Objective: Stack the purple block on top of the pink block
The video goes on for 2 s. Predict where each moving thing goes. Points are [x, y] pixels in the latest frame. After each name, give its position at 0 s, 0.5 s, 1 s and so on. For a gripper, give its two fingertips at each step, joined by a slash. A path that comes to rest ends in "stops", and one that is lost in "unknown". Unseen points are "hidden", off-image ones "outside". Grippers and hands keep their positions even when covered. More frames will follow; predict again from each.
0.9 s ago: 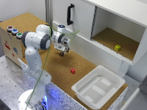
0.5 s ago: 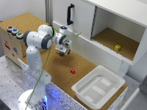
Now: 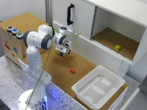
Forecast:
purple block: [62, 54] [61, 54] [62, 53] [64, 52] [67, 54]
gripper: [66, 53]/[61, 51] [64, 52]/[61, 52] [64, 50]/[61, 49] [67, 50]/[64, 49] [70, 52]/[67, 52]

